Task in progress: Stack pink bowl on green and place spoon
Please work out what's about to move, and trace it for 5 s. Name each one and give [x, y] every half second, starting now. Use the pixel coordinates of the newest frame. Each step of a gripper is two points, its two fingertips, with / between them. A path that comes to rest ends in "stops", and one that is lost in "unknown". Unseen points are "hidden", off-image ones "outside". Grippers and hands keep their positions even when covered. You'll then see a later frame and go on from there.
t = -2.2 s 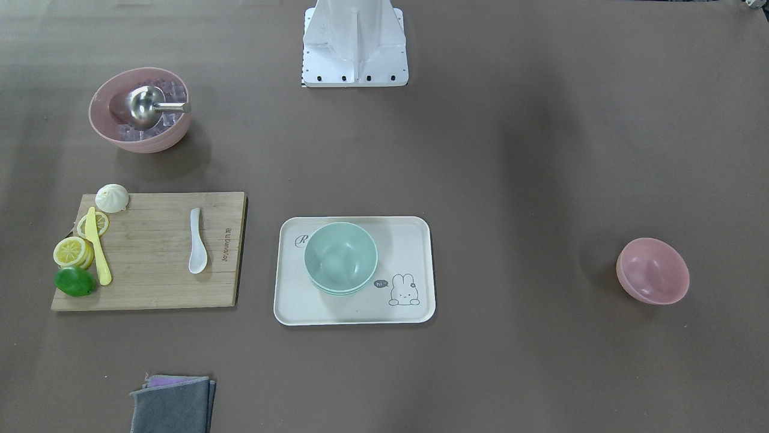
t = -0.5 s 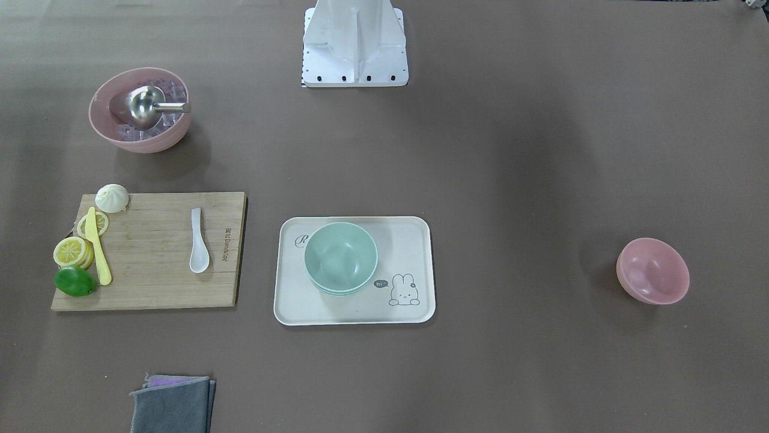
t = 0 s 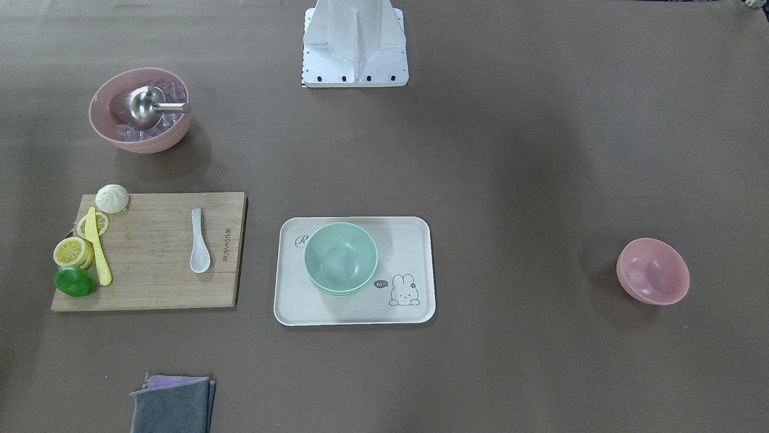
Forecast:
small pink bowl: [652, 271] [652, 271] [652, 271] [652, 271] [652, 271] [652, 271] [624, 270] [576, 270] [528, 269] [457, 263] [382, 256]
robot's left gripper: outside outside/[741, 228] [741, 268]/[694, 258] [719, 278]/[677, 271] [705, 278]/[679, 273] [697, 277]/[676, 273] [682, 274]/[680, 273] [657, 273]/[656, 273] [575, 264]/[573, 264] [448, 235]/[447, 235] [386, 230]/[385, 231]
robot's right gripper: outside outside outside [0, 222]/outside stops

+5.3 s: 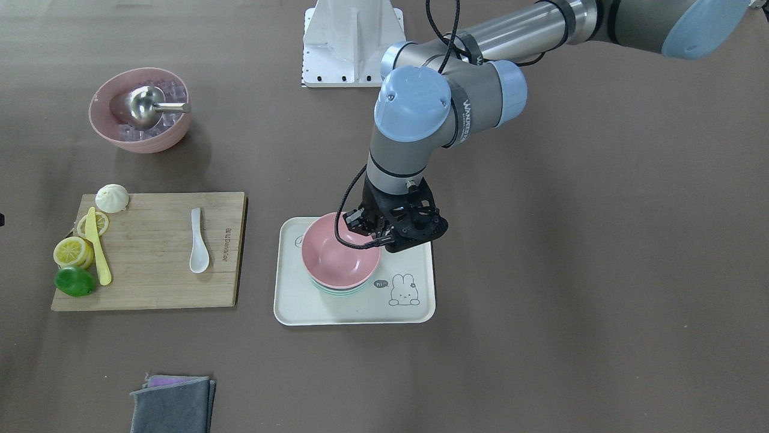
robot's left gripper: [379, 234]/[377, 234] [376, 236]/[375, 236] [376, 235]/[375, 235] [375, 236]/[374, 236] [375, 238]/[373, 238] [383, 234]/[362, 239] [452, 218]/[406, 223] [641, 202]/[587, 197] outside outside outside
robot's right gripper: [2, 221]/outside [2, 221]/outside [2, 221]/outside [2, 221]/outside [2, 221]/outside [3, 221]/outside [21, 225]/outside [98, 220]/[44, 234] [173, 217]/[122, 228] [213, 213]/[166, 220] [217, 224]/[178, 230]

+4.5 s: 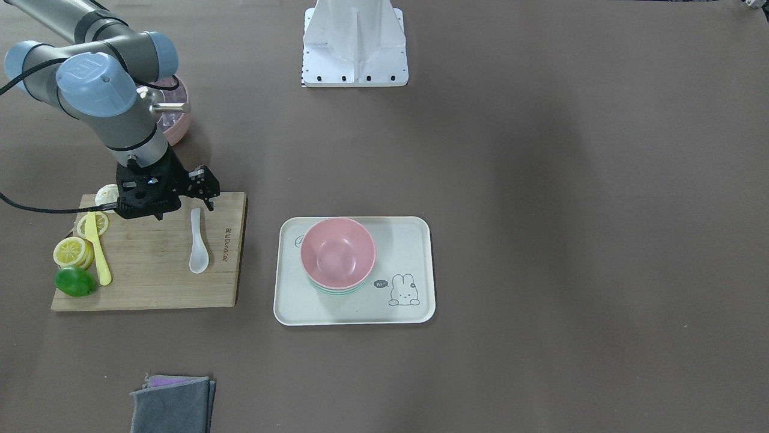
white soup spoon: [198, 244] [198, 244] [199, 245] [202, 254] [206, 263] [229, 268] [293, 262] [310, 255] [327, 248] [344, 242] [344, 242]
robot's right gripper: [212, 213]/[166, 220] [217, 223]/[177, 230] [212, 230]/[190, 234] [206, 231]/[198, 233] [199, 243]/[191, 245] [232, 248]/[222, 249] [305, 244]/[294, 244] [348, 229]/[339, 229] [349, 230]/[338, 231] [360, 230]/[316, 234] [288, 259]/[231, 266]

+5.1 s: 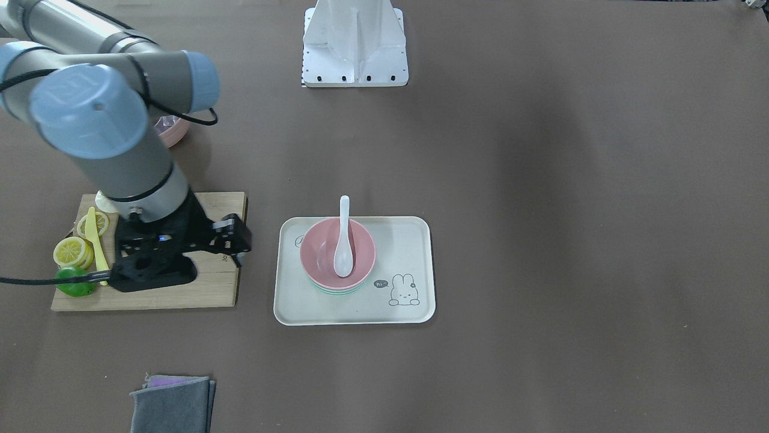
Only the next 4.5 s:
robot's right gripper: [241, 267]/[182, 275] [41, 270]/outside outside outside outside outside stops

